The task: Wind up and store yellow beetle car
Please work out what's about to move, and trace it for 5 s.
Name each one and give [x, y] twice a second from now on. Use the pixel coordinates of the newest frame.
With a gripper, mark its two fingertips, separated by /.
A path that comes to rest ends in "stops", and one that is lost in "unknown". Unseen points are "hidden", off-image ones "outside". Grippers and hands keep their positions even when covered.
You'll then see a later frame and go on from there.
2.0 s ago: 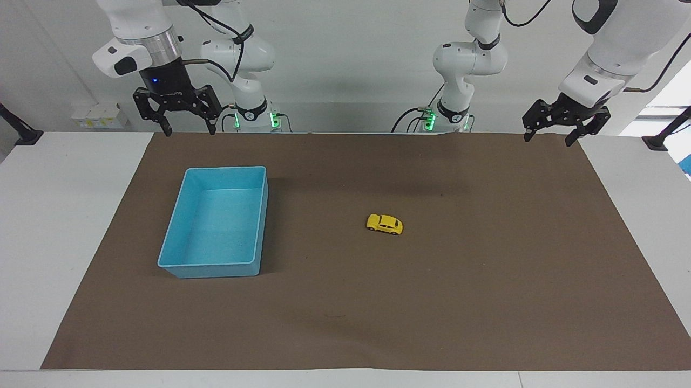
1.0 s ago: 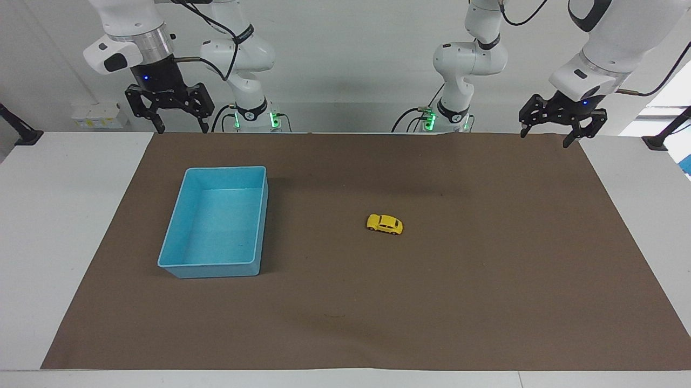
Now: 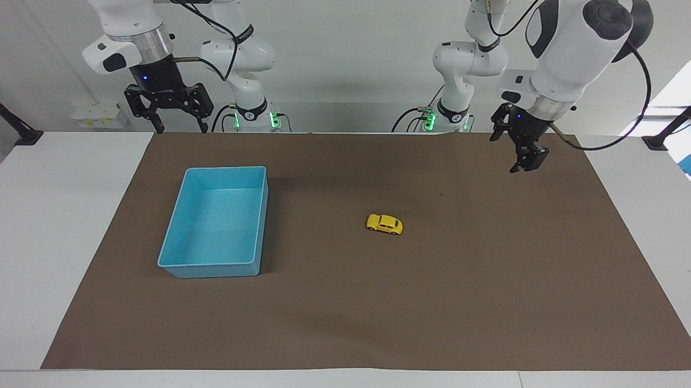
yellow beetle toy car: [384, 224] [384, 224] [384, 224] [384, 224] [384, 224] [384, 223] [385, 220] [391, 220] [405, 221] [420, 222] [432, 223]
robot's left gripper: [496, 141]/[515, 170] [471, 174]/[478, 205] [428, 195]/[428, 223] [397, 198]/[396, 222] [385, 201]/[385, 224] [385, 205]/[385, 228] [385, 213]/[387, 224] [389, 213]/[391, 225] [405, 214]/[408, 226] [419, 215]/[422, 227] [432, 216]/[435, 229]

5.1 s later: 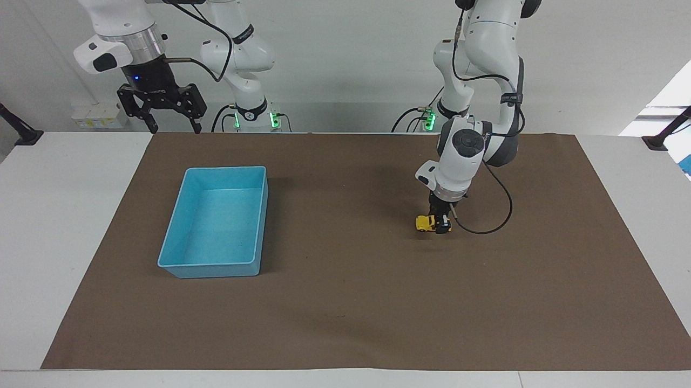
yellow beetle toy car: [433, 223] [406, 222] [299, 218] [287, 217] stops
robot's left gripper: [433, 217]/[436, 229] [439, 209]/[446, 234] [441, 201]/[461, 223] [461, 205]/[495, 212] [522, 184]/[559, 185] [541, 157]/[578, 154] [540, 147]/[577, 144] stops
robot's right gripper: [156, 131]/[197, 131] [157, 131]/[197, 131] [157, 131]/[197, 131] [157, 131]/[197, 131] [156, 129]/[196, 129] [171, 129]/[209, 114] [215, 146]/[235, 121] [247, 177]/[255, 151] [264, 202]/[269, 176] [272, 214]/[276, 189] [280, 225]/[283, 202]

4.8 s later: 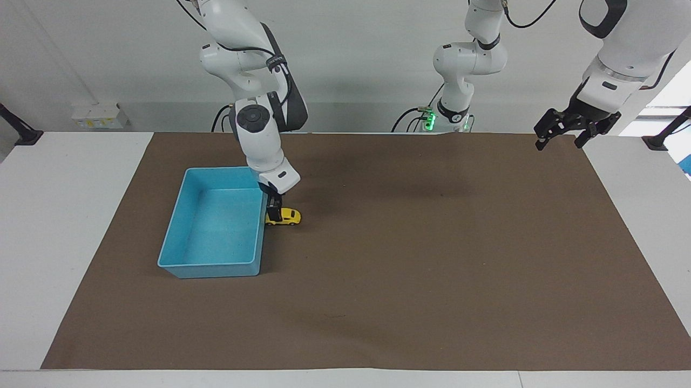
yellow beetle toy car: [283, 217] [283, 217] [286, 219] [293, 220] [287, 213] [245, 205] [225, 207] [220, 211] [228, 217] stops
robot's right gripper: [278, 220]/[281, 195] [281, 225]/[282, 207] [283, 223]/[284, 212] [293, 226]/[293, 215] [291, 219]/[292, 207] [241, 210]/[244, 197] [207, 211]/[210, 198] [219, 220]/[221, 207] [226, 223]/[227, 211] [228, 224]/[229, 213] [225, 229]/[228, 203]

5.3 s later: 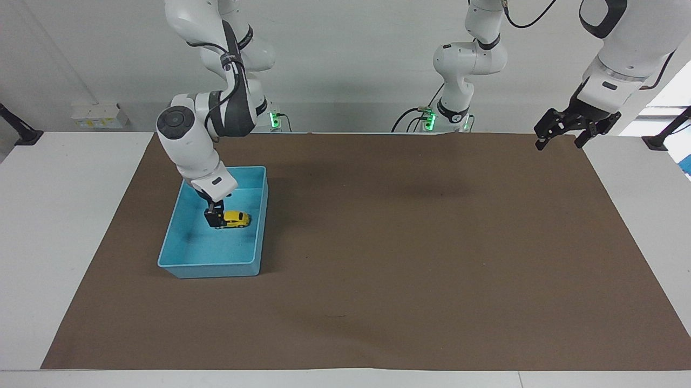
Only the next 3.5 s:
robot's right gripper: [223, 225]/[227, 198] [221, 210]/[238, 184] [201, 180]/[232, 159] [181, 155]/[222, 145] [180, 140]/[221, 135] [175, 138]/[216, 134] [169, 137]/[211, 134] [169, 137]/[211, 133]

